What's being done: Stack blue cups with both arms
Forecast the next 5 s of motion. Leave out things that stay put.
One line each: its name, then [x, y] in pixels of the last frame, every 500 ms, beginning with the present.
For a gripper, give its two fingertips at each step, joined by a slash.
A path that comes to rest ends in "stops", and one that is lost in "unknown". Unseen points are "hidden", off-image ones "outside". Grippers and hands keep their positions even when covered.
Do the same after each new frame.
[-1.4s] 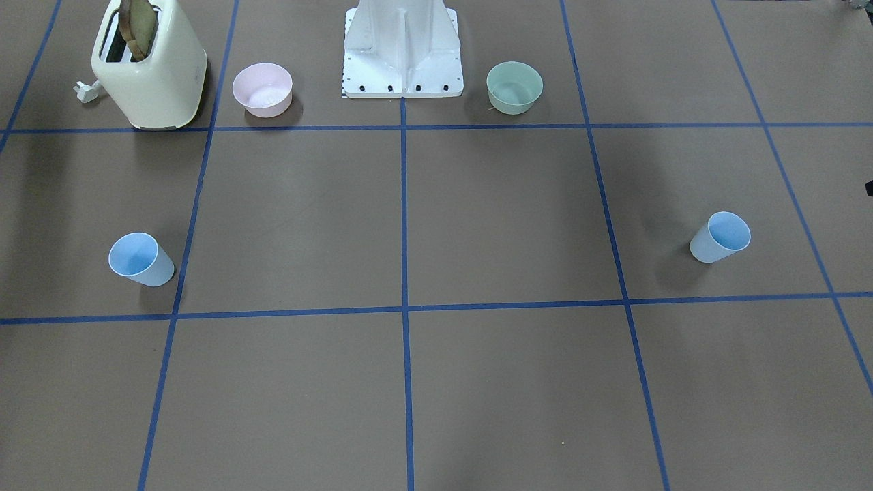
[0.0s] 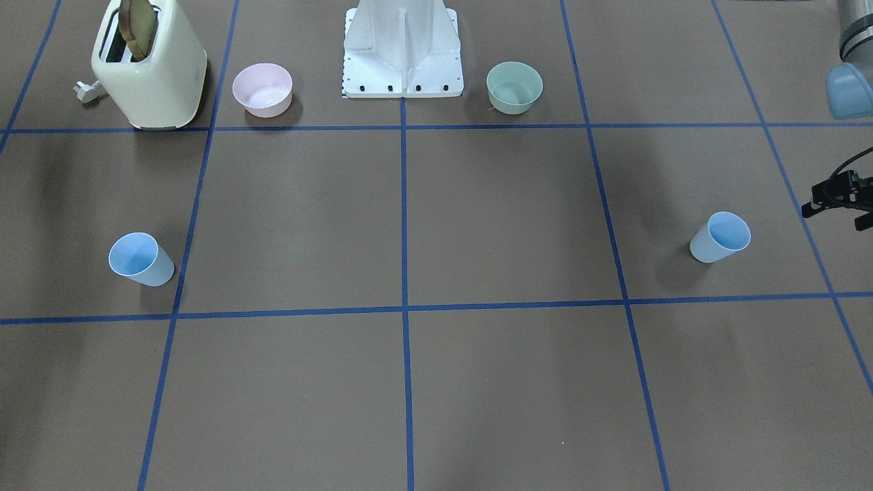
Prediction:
light blue cup: [719, 237] [719, 237] [719, 237] [719, 237] [719, 237] [719, 237] [716, 234] [695, 229] [649, 227] [602, 225] [546, 228]
robot's left gripper: [855, 225]/[806, 213] [847, 230]/[799, 218] [824, 235]/[778, 224] [800, 243]/[756, 233] [780, 239]/[740, 229] [761, 234]/[728, 225] [738, 230]/[733, 229] [722, 230]/[721, 230] [675, 219]/[674, 219] [594, 221]/[593, 221] [539, 223]/[538, 223]
robot's right gripper: outside [46, 205]/outside [85, 206]/[28, 227] [98, 226]/[41, 248] [99, 228]/[42, 251] [100, 230]/[44, 252] [102, 233]/[46, 255] [101, 236]/[46, 258] [109, 247]/[56, 267] [120, 258]/[72, 276] [129, 264]/[83, 282]

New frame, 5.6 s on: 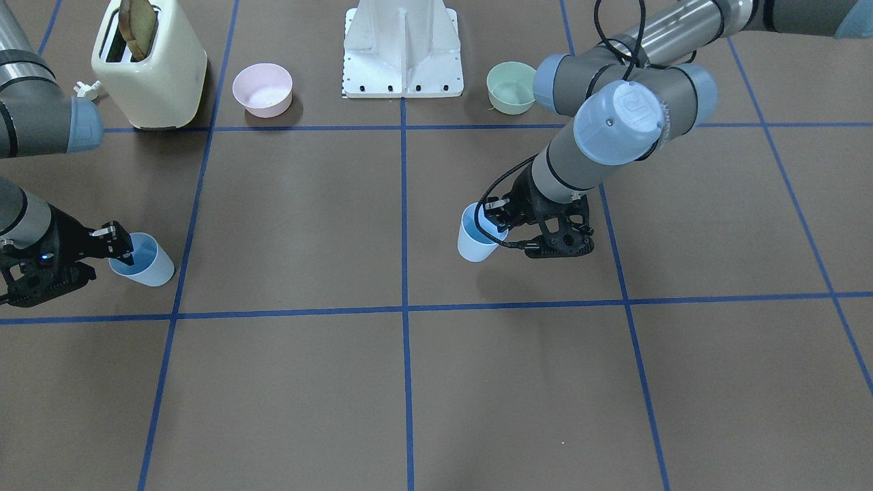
light blue cup: [480, 232] [461, 236] [439, 239] [417, 243] [406, 245] stops
light blue cup: [142, 259] [142, 259] [152, 265] [163, 271] [187, 272] [219, 272] [281, 253] [355, 227] [394, 210] stops
robot's left gripper: [496, 229]/[495, 229] [480, 230]/[478, 230] [462, 233]/[461, 234] [439, 238]/[438, 238] [425, 238]/[422, 238] [448, 244]/[408, 240] [532, 254]/[484, 248] [655, 263]/[601, 254] [716, 268]/[660, 256] stops
robot's right gripper: [130, 266]/[96, 279] [123, 273]/[119, 274] [131, 275]/[129, 276] [138, 283]/[137, 284] [159, 286]/[157, 287] [188, 285]/[187, 286] [250, 270]/[249, 271] [332, 240]/[331, 241] [378, 212]/[377, 212] stops

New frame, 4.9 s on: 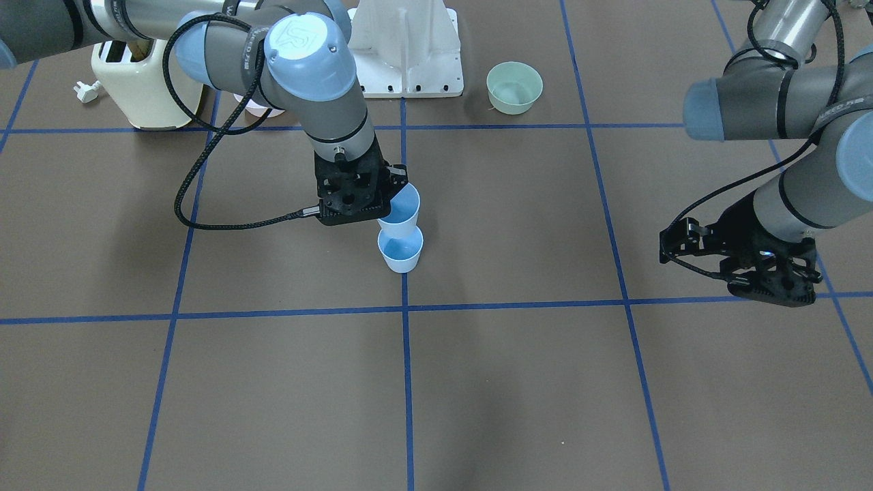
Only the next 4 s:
light blue cup: [398, 211] [399, 220] [400, 229] [400, 238] stops
robot's left gripper: [720, 268]/[664, 257] [719, 268]/[664, 257] [719, 268]/[664, 257] [719, 269]/[664, 257] [741, 273]/[684, 261] [818, 281]/[758, 265] outside/[853, 258] outside outside
robot's right gripper: [376, 216]/[374, 217] [376, 226]/[375, 226] [379, 233]/[378, 233] [387, 233]/[366, 237] [359, 235]/[303, 244] [253, 273]/[190, 275] [81, 301]/[14, 293] outside outside

